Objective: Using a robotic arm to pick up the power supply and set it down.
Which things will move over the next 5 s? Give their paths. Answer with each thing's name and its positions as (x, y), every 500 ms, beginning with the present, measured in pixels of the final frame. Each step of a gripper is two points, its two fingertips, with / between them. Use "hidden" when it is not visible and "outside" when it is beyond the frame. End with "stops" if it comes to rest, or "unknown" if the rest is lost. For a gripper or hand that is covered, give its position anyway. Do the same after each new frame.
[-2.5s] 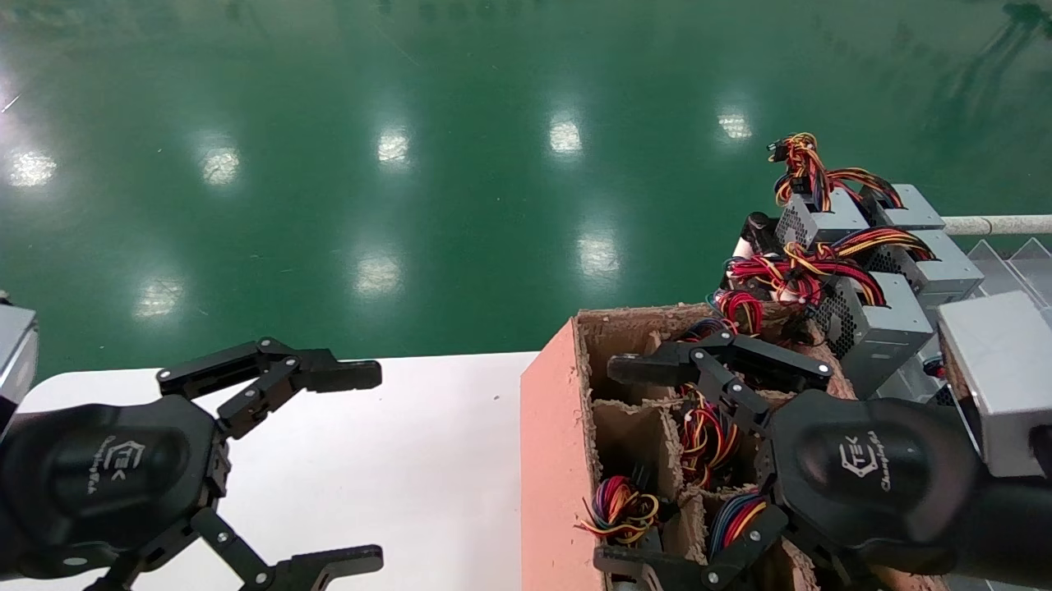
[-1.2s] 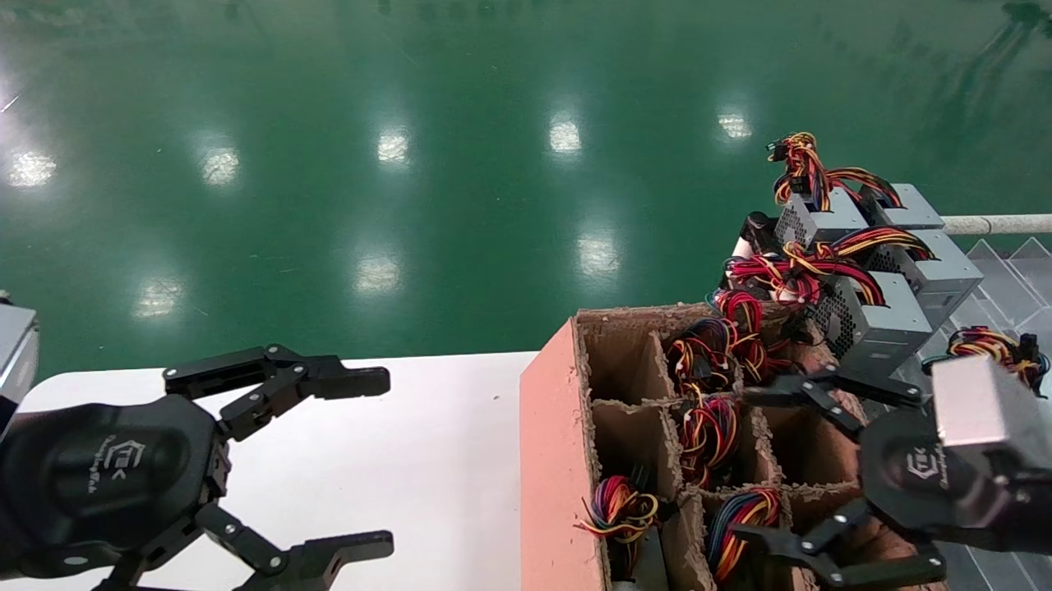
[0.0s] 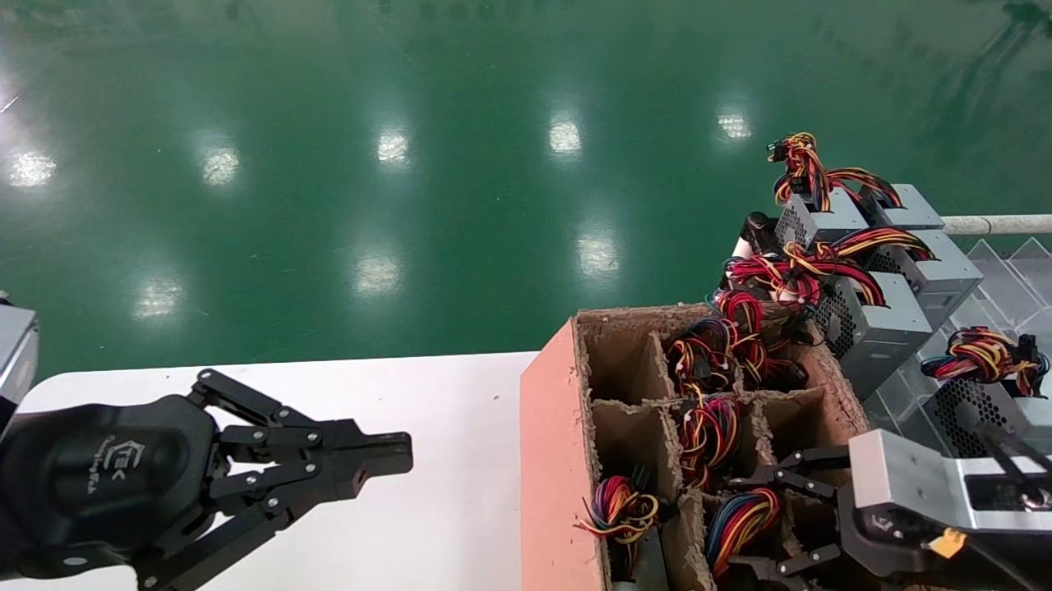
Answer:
grey power supply with coloured cables: (743, 563) (743, 567) (743, 558) (793, 332) (890, 232) (915, 313) (947, 364) (954, 374) stops
grey power supply with fan grille: (993, 425) (993, 425) (993, 425) (993, 425) (993, 425) (999, 430) (1008, 441) stops
right gripper: (723, 483)/(725, 561) (742, 511)/(741, 549) (750, 475)/(747, 499) outside outside outside outside outside outside outside outside

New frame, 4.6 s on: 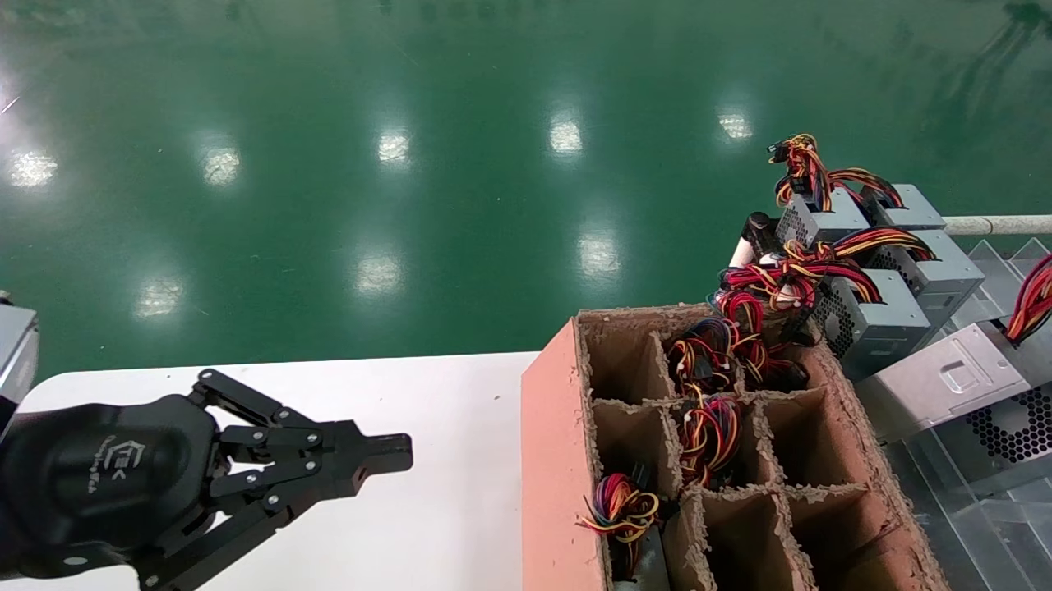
grey power supply with coloured cables: (950, 379) (951, 382) (951, 379) (949, 367) (947, 355) (942, 373) (937, 374) (949, 378) (947, 393) (940, 412) (927, 401)
right gripper: outside outside outside outside outside (1036, 268)/(1041, 294) (1039, 259)/(1044, 287) outside outside (1036, 305)/(1039, 335) (983, 282)/(980, 312)

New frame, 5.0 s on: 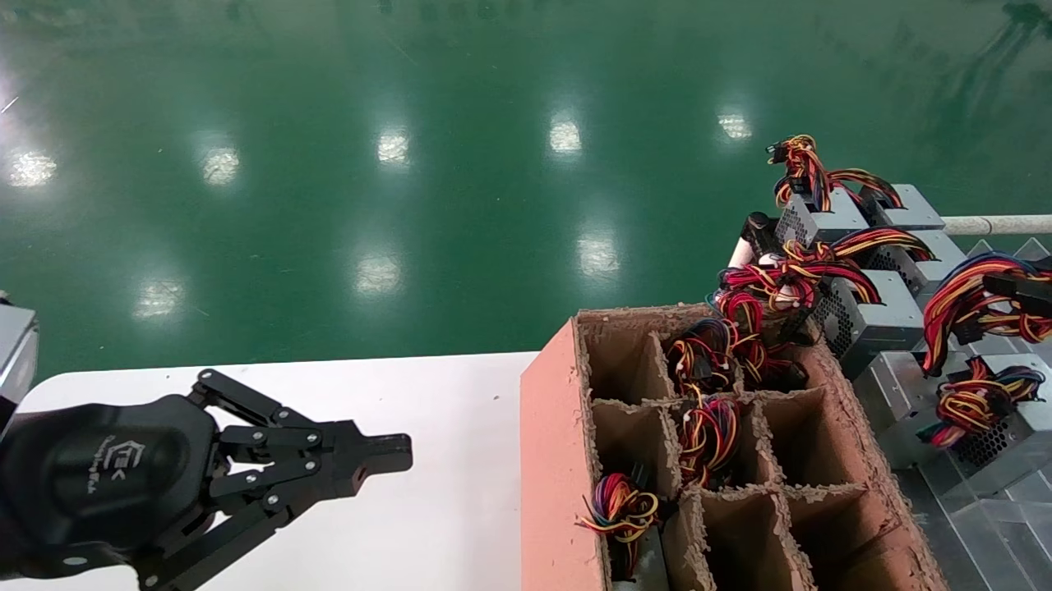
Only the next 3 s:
left gripper: (411, 443)/(413, 461) (411, 443)/(413, 461) (411, 443)/(413, 461) (411, 440)/(413, 465) (408, 422)/(411, 485) (396, 399)/(398, 520) (383, 376)/(385, 555)
right gripper: (983, 282)/(980, 312) (1037, 202)/(999, 243) (983, 149)/(922, 236) (857, 207)/(806, 317) (751, 263)/(715, 394) (674, 321)/(649, 485) (597, 379)/(584, 576)

